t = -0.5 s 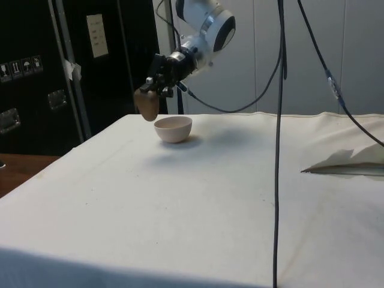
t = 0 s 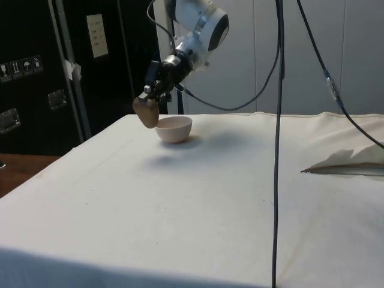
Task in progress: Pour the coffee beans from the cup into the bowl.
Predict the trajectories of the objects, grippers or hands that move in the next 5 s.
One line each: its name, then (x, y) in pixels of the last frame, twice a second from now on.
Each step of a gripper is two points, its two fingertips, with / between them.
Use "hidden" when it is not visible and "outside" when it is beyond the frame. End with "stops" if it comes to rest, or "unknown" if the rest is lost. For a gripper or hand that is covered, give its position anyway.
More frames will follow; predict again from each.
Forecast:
brown wooden cup: (146, 112) (144, 114) (143, 117) (142, 121) (142, 128) (143, 134) (144, 140) (144, 144) (146, 148) (145, 150) (143, 153)
robot gripper: (140, 101)/(145, 104) (138, 104)/(144, 107) (137, 108)/(143, 110) (136, 113)/(142, 114) (137, 121)/(142, 121) (137, 129)/(142, 127) (138, 136)/(143, 134) (139, 142)/(143, 139) (141, 148)/(144, 143) (139, 152)/(143, 146) (137, 155)/(142, 149)

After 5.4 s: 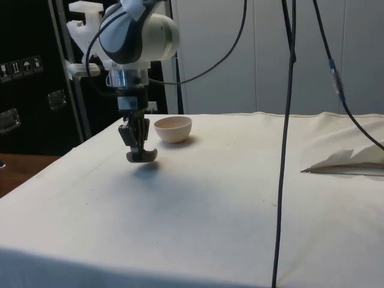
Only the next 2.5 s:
brown wooden cup: (142, 155) (136, 159) (131, 163) (132, 166) stops
robot gripper: (136, 158)/(140, 151) (130, 163)/(135, 155) (125, 167)/(130, 158) (125, 169)/(131, 161) (123, 171)/(132, 160) (119, 172)/(133, 152)

